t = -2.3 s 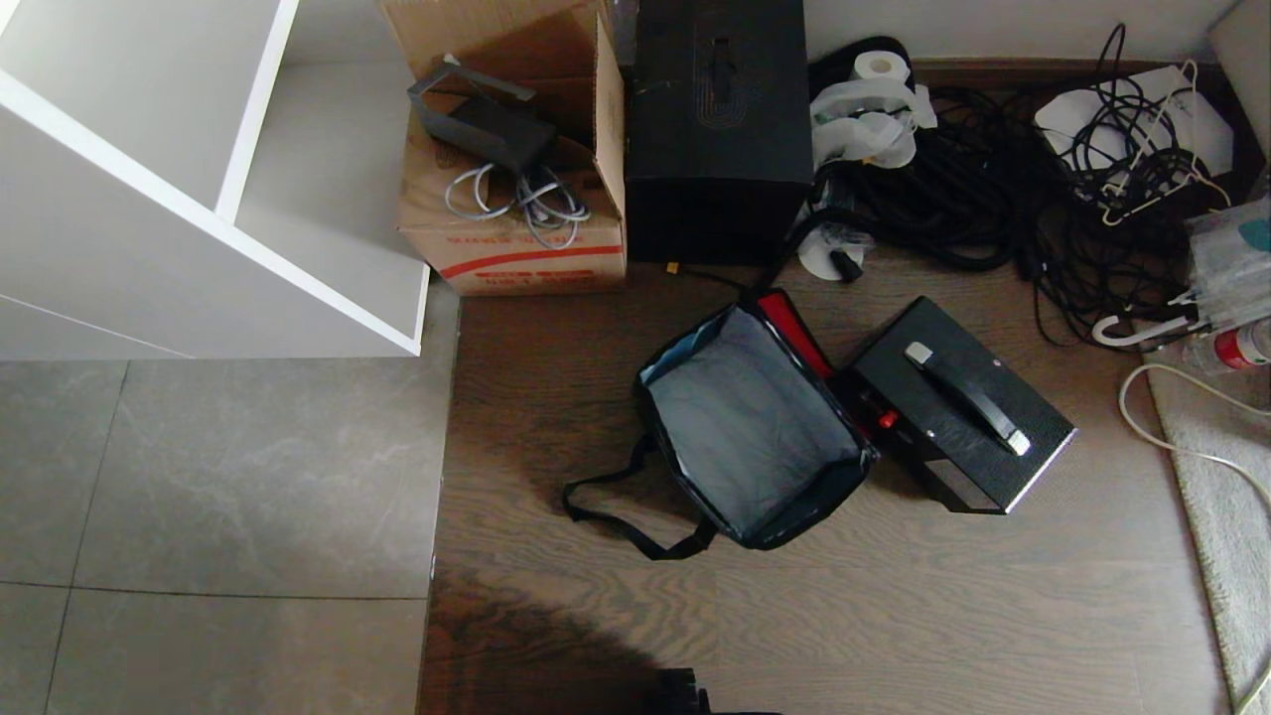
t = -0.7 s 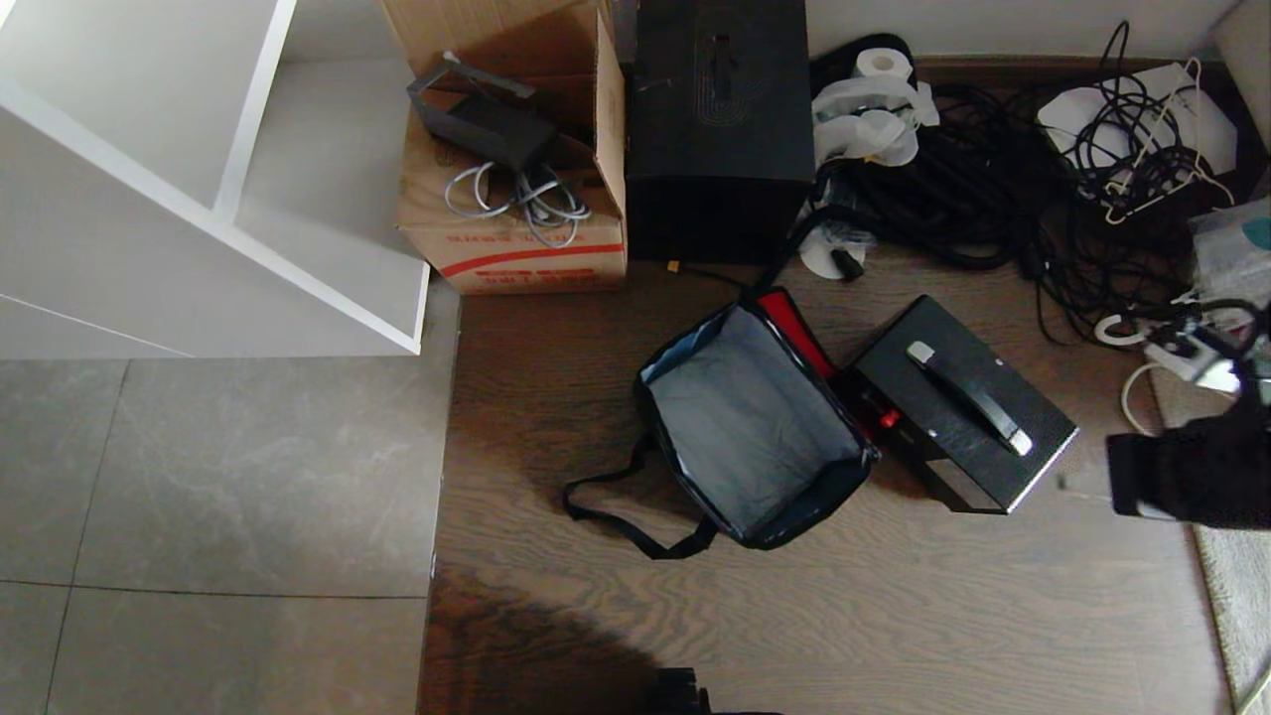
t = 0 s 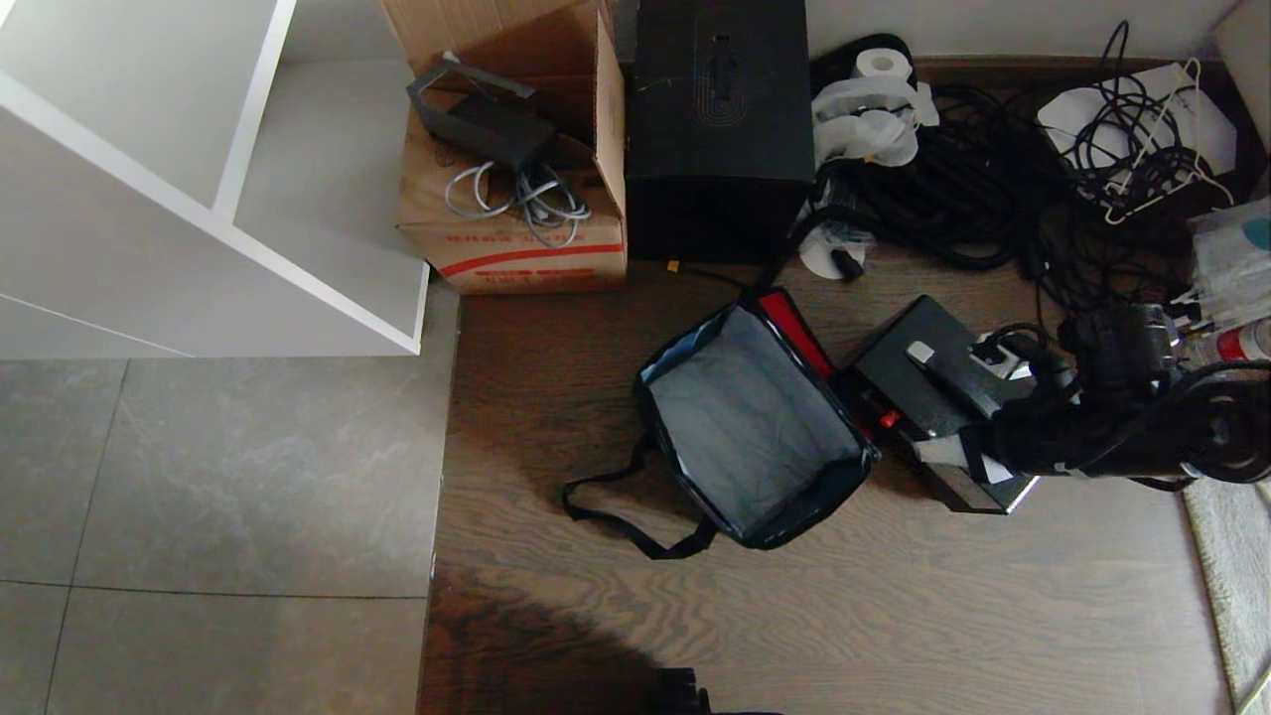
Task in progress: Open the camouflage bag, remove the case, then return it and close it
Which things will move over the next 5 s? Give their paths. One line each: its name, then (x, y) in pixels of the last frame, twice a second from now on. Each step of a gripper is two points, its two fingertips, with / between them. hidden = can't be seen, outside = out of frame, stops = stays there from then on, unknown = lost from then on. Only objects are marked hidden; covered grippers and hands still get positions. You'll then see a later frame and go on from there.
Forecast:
black case with handle: (957, 407) (957, 407) (957, 407) (954, 400) (952, 393) (958, 390) (958, 394) (975, 395) (993, 397) (1025, 375) (1005, 362)
robot's right gripper: (918, 435)/(948, 426) (962, 427)/(1016, 384) (964, 398)/(1026, 348) (959, 387)/(1029, 345) (989, 347)/(1066, 312) (1014, 356)/(1089, 320) (1022, 365)/(1069, 341) (1042, 358)/(1050, 354) (1077, 345)/(1086, 341) (1135, 307)/(1146, 301) (1087, 287)/(1099, 280)

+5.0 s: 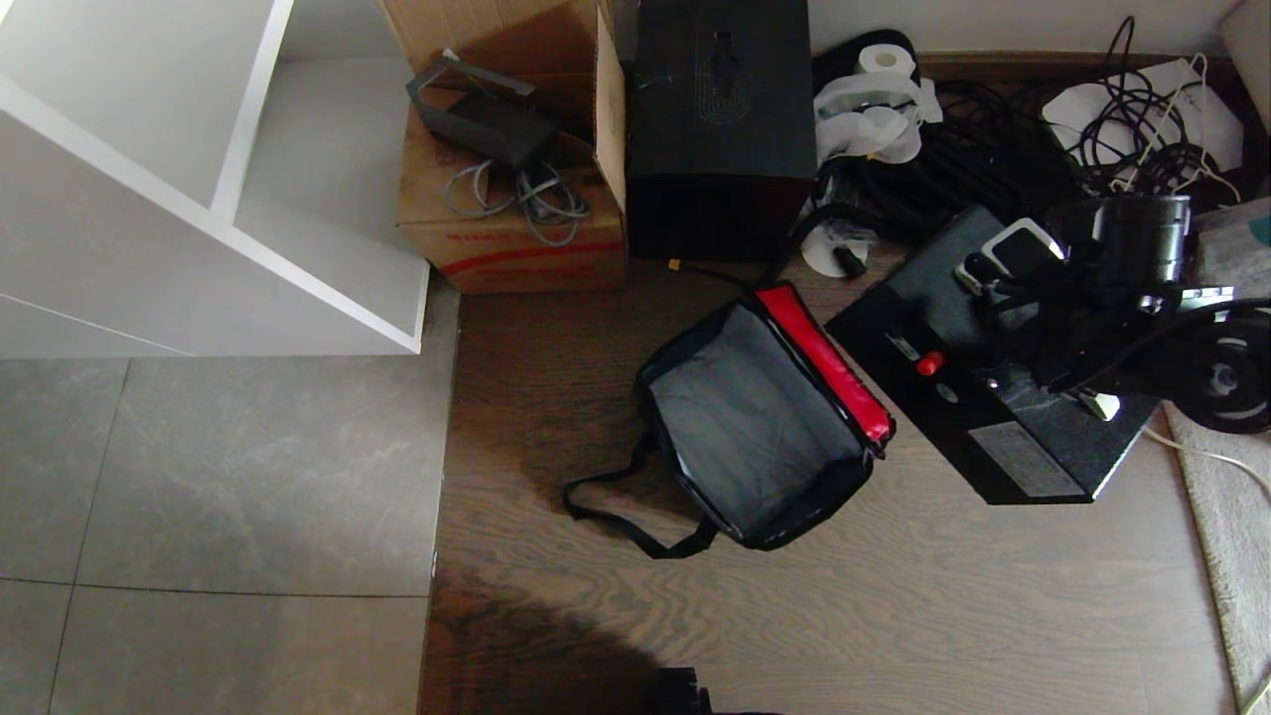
black case with handle: (1005, 362) (906, 381) (842, 387) (791, 389) (798, 393) (779, 401) (760, 408) (743, 414) (757, 410) (782, 424) (791, 438)
robot's right gripper: (1087, 287)/(1099, 280) (983, 315)/(996, 308) (898, 316)/(909, 309) (848, 321)/(857, 314) (852, 324)/(861, 316) (818, 319)/(828, 312) (791, 341)/(800, 334) (790, 356)/(799, 349) (806, 351)/(815, 345) (815, 364)/(824, 358) (823, 379)/(832, 373)

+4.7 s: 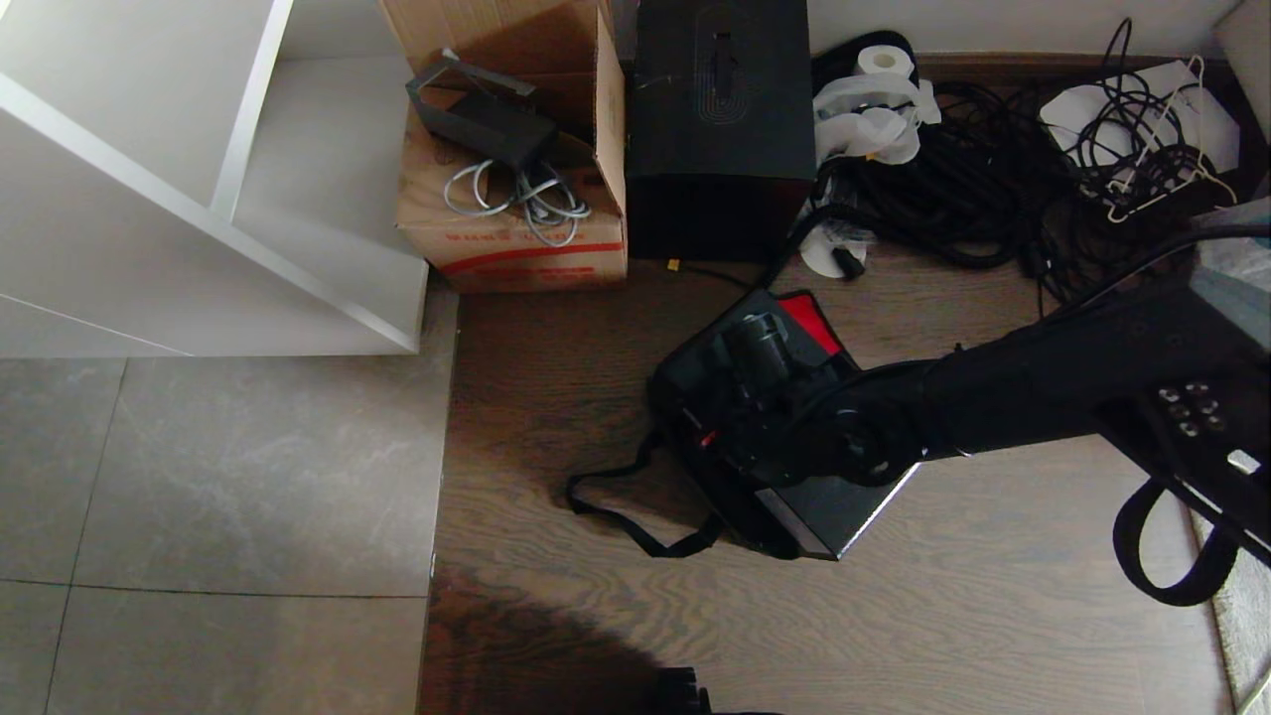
black case with handle: (792, 431) (789, 440) (783, 441) (796, 427) (805, 409) (816, 400) (818, 401) (824, 410) (824, 415) (828, 421) (815, 435)
camouflage bag with red-lined lid: (775, 427) (774, 433) (771, 434) (778, 425) (786, 416) (792, 415) (792, 417) (796, 417) (798, 419) (810, 423) (808, 434)
robot's right gripper: (822, 372)/(831, 366) (820, 385)/(829, 380) (815, 392)/(823, 386) (826, 369)/(834, 363) (843, 349)/(853, 343) (854, 344)/(864, 338) (857, 345)/(867, 339) (861, 353)/(871, 347) (859, 362)/(869, 357) (862, 376)/(871, 370) (845, 399)/(853, 394)

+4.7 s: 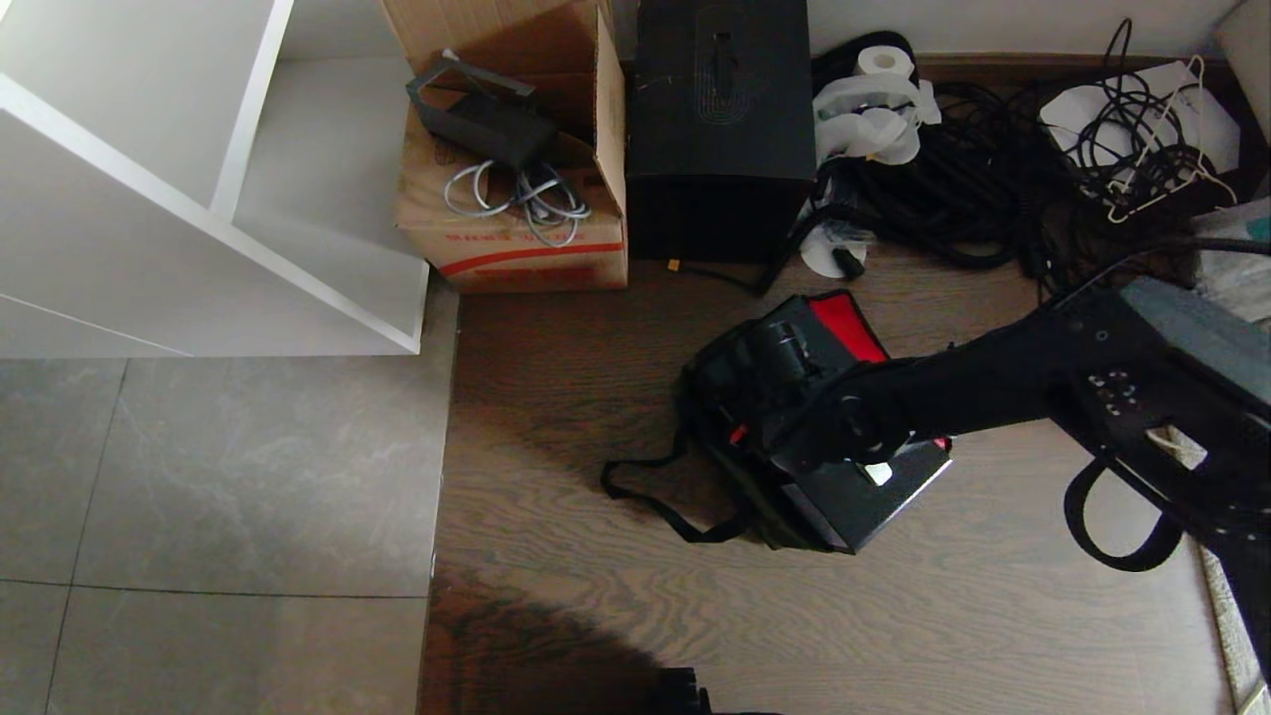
black case with handle: (820, 427) (811, 442) (803, 454) stops
camouflage bag with red-lined lid: (810, 427) (807, 441) (804, 451) stops
robot's right gripper: (855, 383)/(863, 377) (836, 412)/(844, 407) (824, 422)/(832, 418) (812, 462)/(852, 436) (800, 468)/(844, 437) (814, 468)/(816, 467) (824, 529)/(825, 528) (839, 546)/(840, 544) (854, 540)/(856, 539) (852, 526)/(853, 525) (852, 527)/(853, 526)

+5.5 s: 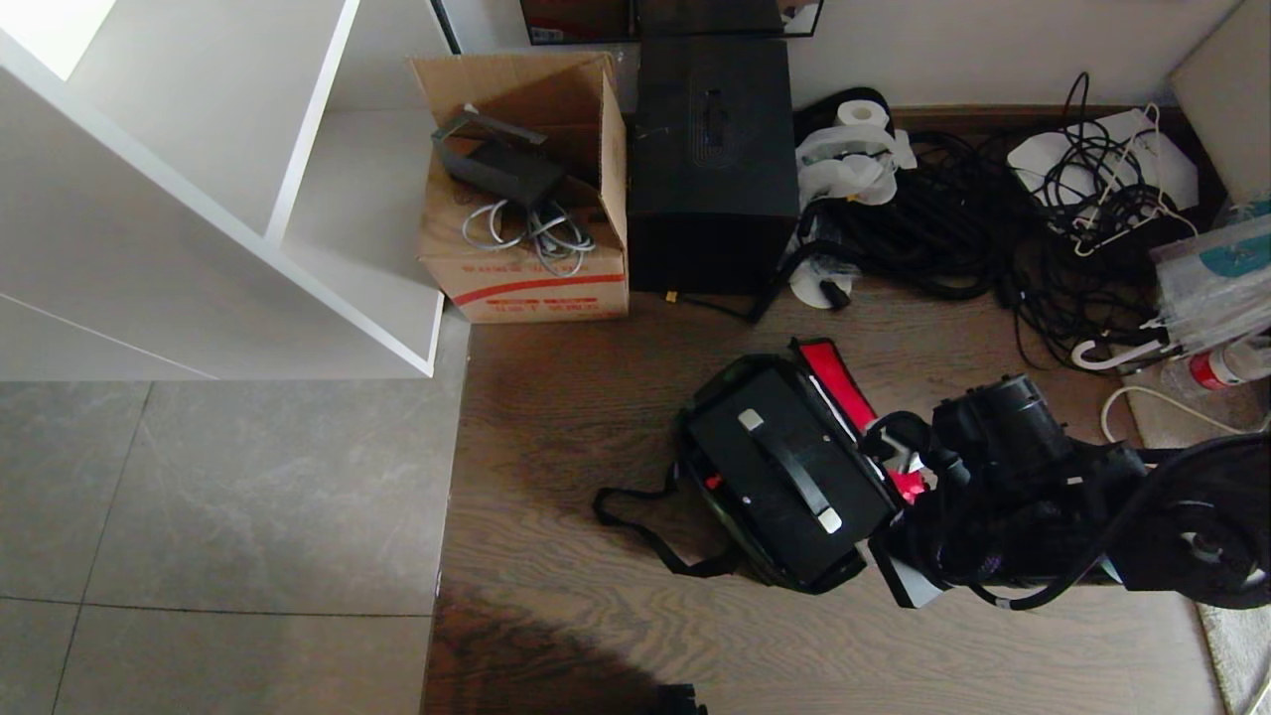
black case with handle: (790, 475) (789, 466) (782, 435) stops
camouflage bag with red-lined lid: (794, 471) (793, 462) (786, 431) stops
robot's right gripper: (851, 527)/(853, 526) (851, 526)/(853, 525) (851, 525)/(852, 524) (857, 532)/(859, 531) (863, 513)/(865, 512) (792, 471)/(794, 470) (740, 500)/(774, 477) (703, 497)/(757, 468) (680, 498)/(742, 476) (677, 501)/(740, 479) (681, 492)/(726, 477)

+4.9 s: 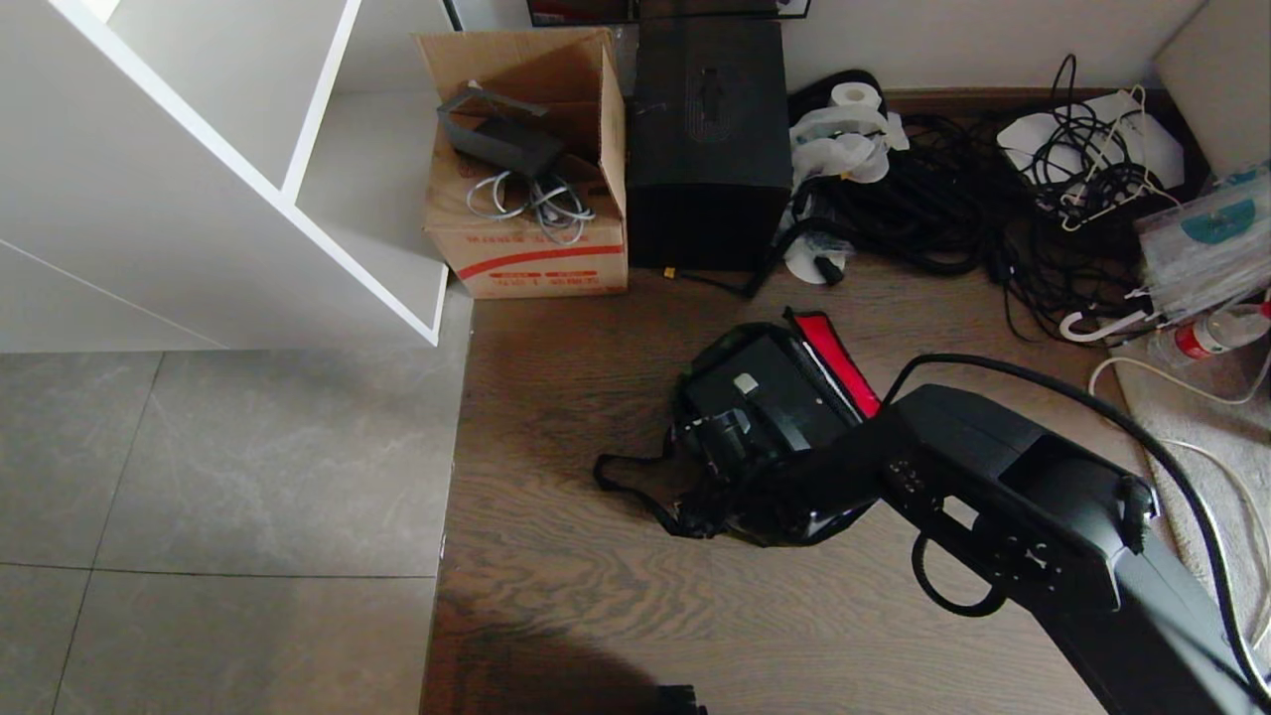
robot's right gripper: (676, 497)/(733, 477) (696, 473)/(699, 472) (678, 464)/(679, 463) (679, 439)/(681, 439) (682, 419)/(684, 418) (670, 431)/(702, 424) (649, 441)/(702, 429) (643, 440)/(701, 429) (631, 448)/(692, 439) (612, 449)/(677, 444) (622, 440)/(689, 431)

